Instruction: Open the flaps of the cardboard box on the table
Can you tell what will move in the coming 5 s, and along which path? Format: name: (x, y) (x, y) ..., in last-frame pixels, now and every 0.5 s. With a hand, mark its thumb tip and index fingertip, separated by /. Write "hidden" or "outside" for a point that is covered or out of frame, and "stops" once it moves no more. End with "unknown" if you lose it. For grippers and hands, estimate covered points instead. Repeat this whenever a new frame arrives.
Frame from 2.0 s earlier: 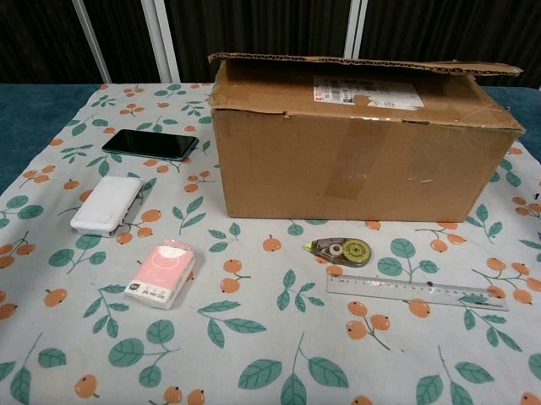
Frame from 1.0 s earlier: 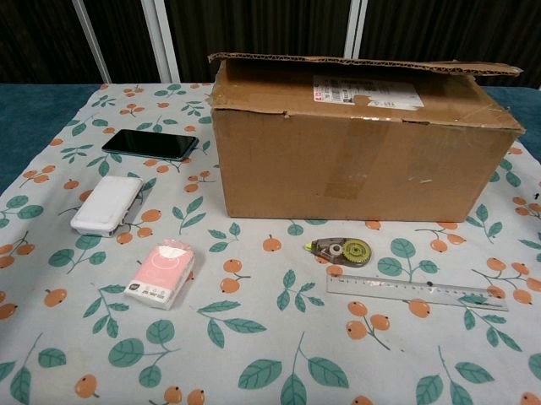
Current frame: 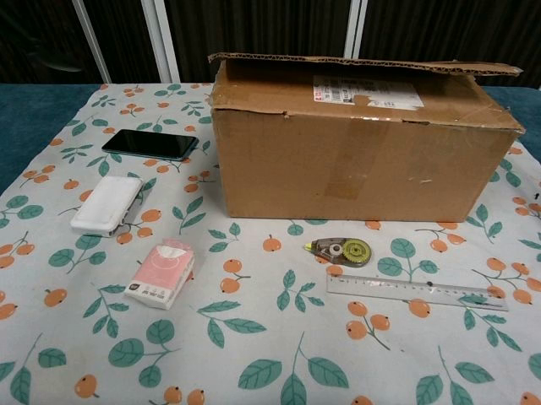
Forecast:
brown cardboard box: (360, 138) (360, 138) (360, 128) (358, 115) (358, 115) (358, 138) stops
left robot hand: (25, 46)/(81, 69) (169, 46)/(209, 78) (232, 21)/(261, 42) outside outside outside (106, 2)/(145, 15) outside outside outside outside

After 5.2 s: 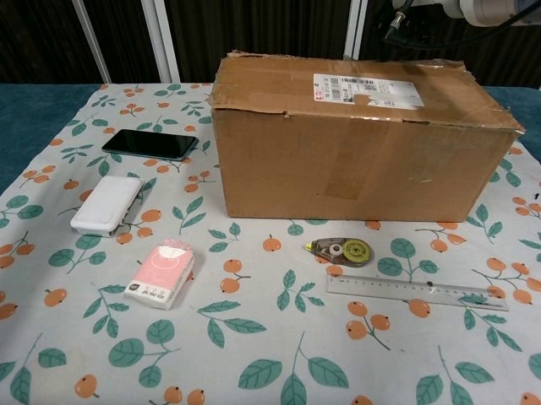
brown cardboard box: (358, 138) (359, 138) (360, 134) (361, 123) (362, 113) (364, 108) stops
right robot hand: (404, 46)/(380, 44) (407, 65)/(381, 64) (405, 63)/(381, 60) (394, 37)/(372, 33) (390, 17)/(371, 11) outside outside outside outside outside outside

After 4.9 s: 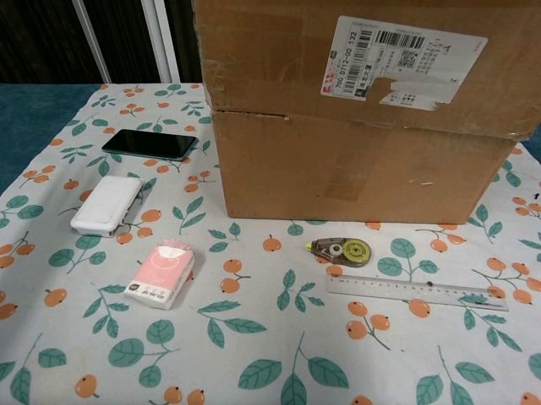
brown cardboard box: (366, 106) (361, 123) (359, 152) stops
left robot hand: outside outside outside outside outside (126, 29)/(144, 15) (237, 21)/(264, 23) (323, 53)/(352, 60) (346, 83)/(371, 95) (353, 82)/(358, 107) (355, 81)/(352, 110)

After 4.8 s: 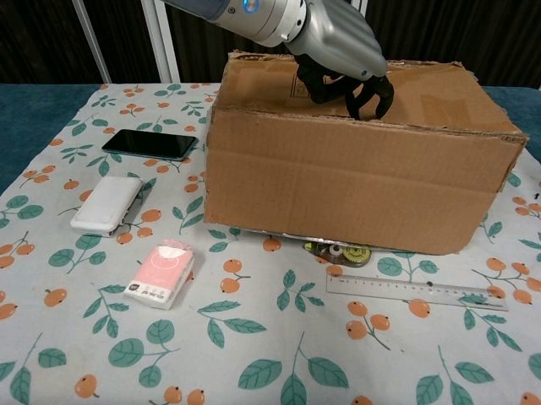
brown cardboard box: (359, 152) (358, 152) (355, 146) (353, 142) (353, 142) (351, 142) (330, 138) (347, 151) stops
left robot hand: (356, 83)/(354, 110) (354, 78)/(349, 111) (357, 33)/(342, 60) (345, 2)/(322, 13) outside outside outside outside outside outside outside

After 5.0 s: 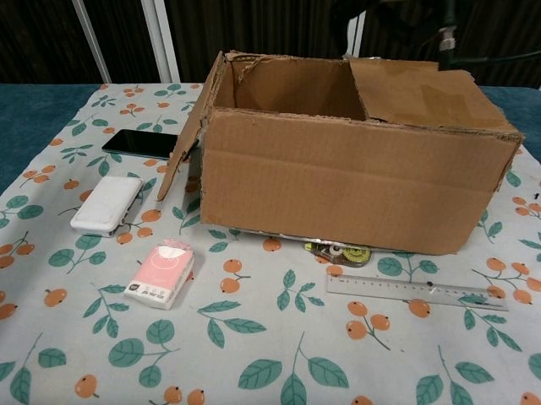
brown cardboard box: (344, 151) (343, 151) (350, 152) (357, 152) (369, 150) (372, 147) (374, 143) (378, 140) (380, 138) (379, 138) (376, 144)
right robot hand: (377, 12)/(342, 52) (370, 55)/(343, 86) (382, 80)/(362, 106) (394, 84)/(380, 108) (414, 63)/(402, 86) (438, 28)/(428, 55) (461, 7)/(448, 30) outside outside outside outside

